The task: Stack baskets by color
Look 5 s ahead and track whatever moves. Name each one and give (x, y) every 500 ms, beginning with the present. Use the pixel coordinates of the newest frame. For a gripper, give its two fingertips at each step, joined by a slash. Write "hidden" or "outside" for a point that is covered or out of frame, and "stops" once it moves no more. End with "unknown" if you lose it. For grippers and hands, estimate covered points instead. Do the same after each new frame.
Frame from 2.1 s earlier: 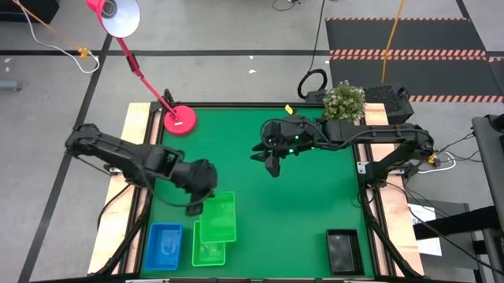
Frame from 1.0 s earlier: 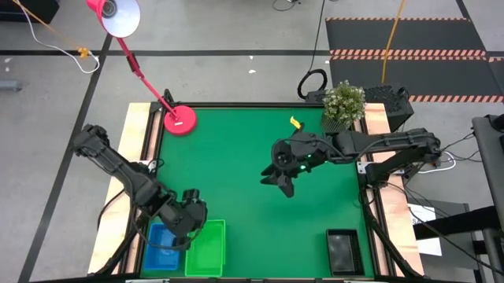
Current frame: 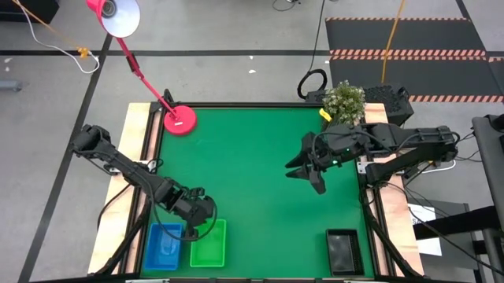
robot's left gripper: (206, 223)/(206, 223) (206, 223)/(205, 232) (209, 216)/(210, 223) (218, 186)/(218, 187) (207, 161)/(207, 161) (201, 159)/(201, 160) (200, 160)/(200, 160) (200, 155)/(200, 155) (200, 152)/(200, 152) (202, 157)/(202, 157) (201, 168)/(201, 168)
robot's right gripper: (286, 173)/(286, 166) (293, 177)/(292, 169) (308, 169)/(305, 160) (311, 162)/(310, 158) (305, 161)/(304, 161) (303, 161)/(303, 161) (309, 163)/(309, 163) (317, 163)/(317, 163) (320, 162)/(320, 162) (315, 167)/(315, 167) (317, 165)/(317, 165)

